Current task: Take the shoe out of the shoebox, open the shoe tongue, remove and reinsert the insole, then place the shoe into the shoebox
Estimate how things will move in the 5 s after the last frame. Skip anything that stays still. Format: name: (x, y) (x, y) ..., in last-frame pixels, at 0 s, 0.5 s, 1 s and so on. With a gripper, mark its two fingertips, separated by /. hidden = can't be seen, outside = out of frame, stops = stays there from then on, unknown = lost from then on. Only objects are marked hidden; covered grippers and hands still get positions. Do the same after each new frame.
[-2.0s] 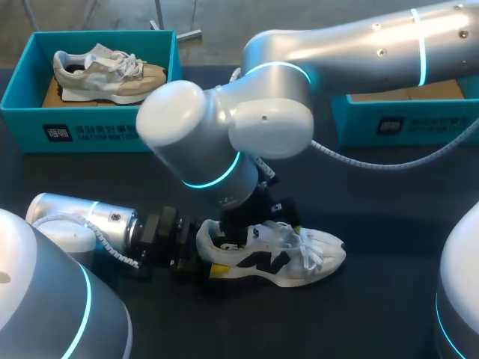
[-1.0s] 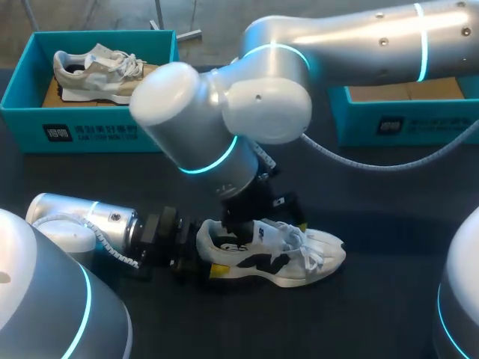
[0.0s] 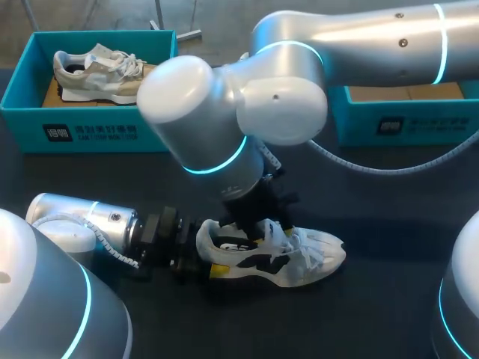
robot's right gripper: (267, 242)/(286, 236) (263, 243)/(277, 238) (268, 242)/(275, 240) (285, 245)/(286, 244) (311, 241)/(313, 241) (324, 237)/(325, 238) (325, 246)/(326, 247) (312, 240)/(339, 246) (292, 216)/(323, 215) (278, 202)/(282, 200) (257, 208)/(257, 208)

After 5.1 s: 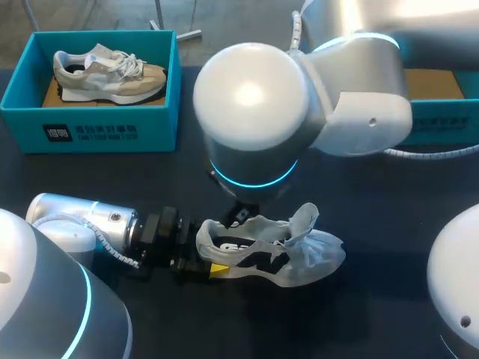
robot's right gripper: (257, 209)/(257, 209) (237, 215)/(237, 215) (239, 230)/(239, 230) (237, 235)/(237, 235) (240, 244)/(240, 244) (257, 246)/(257, 246) (268, 245)/(268, 243) (268, 253)/(271, 242) (266, 261)/(268, 250) (263, 263)/(263, 260) (264, 264)/(265, 263)

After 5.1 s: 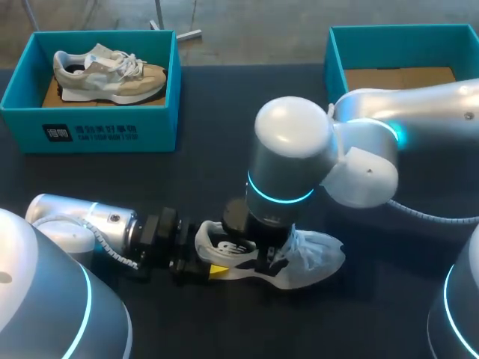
robot's right gripper: (262, 260)/(262, 259) (264, 250)/(264, 250) (267, 251)/(269, 239) (265, 249)/(268, 234) (257, 245)/(258, 232) (247, 243)/(248, 231) (245, 235)/(245, 235) (242, 233)/(242, 233) (237, 235)/(238, 227) (232, 242)/(234, 230) (228, 244)/(230, 237)

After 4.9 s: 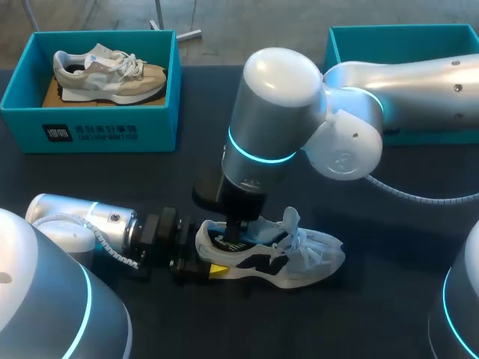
black insole: (262, 249) (262, 248) (261, 247) (261, 247) (259, 246) (259, 245) (259, 245) (256, 244) (252, 243) stops
robot's right gripper: (228, 243)/(230, 236) (232, 245)/(233, 242) (234, 244)/(234, 242) (234, 241)/(234, 240) (231, 241)/(231, 240) (229, 240)/(229, 239) (232, 239)/(232, 238) (231, 240)/(230, 239) (221, 240)/(220, 239) (222, 243)/(218, 233) (234, 242)/(231, 230)

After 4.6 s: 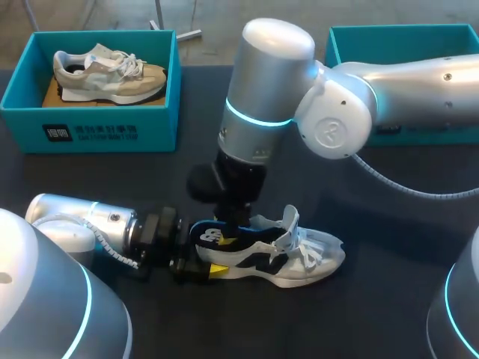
black insole: (250, 241) (250, 241) (250, 241) (250, 241) (250, 241) (249, 239) (248, 236) (248, 229) (251, 205) (254, 186) (246, 156)
robot's right gripper: (224, 243)/(220, 232) (237, 242)/(234, 230) (240, 242)/(236, 231) (237, 245)/(234, 234) (235, 245)/(233, 239) (230, 233)/(229, 232) (234, 234)/(233, 232) (229, 225)/(229, 224) (227, 193)/(227, 192) (237, 171)/(237, 170) (227, 145)/(227, 144)

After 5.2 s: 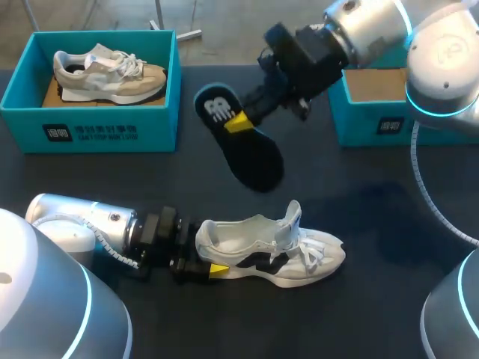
black insole: (242, 140) (259, 133) (268, 121) (321, 112) (347, 119) (364, 114) (367, 126) (370, 139) (371, 142) (373, 144) (373, 145)
robot's left gripper: (232, 237)/(228, 268) (232, 237)/(228, 268) (232, 237)/(228, 268) (232, 237)/(228, 268) (232, 237)/(228, 268) (232, 237)/(228, 268) (232, 237)/(228, 268) (232, 237)/(228, 268) (232, 237)/(227, 268) (226, 233)/(221, 267) (211, 231)/(203, 265)
robot's right gripper: (227, 126)/(226, 125) (248, 121)/(247, 120) (261, 106)/(260, 105) (322, 95)/(322, 94) (340, 96)/(339, 95) (358, 91)/(357, 90) (365, 104)/(364, 104) (362, 114)/(361, 114) (365, 119)/(365, 118) stops

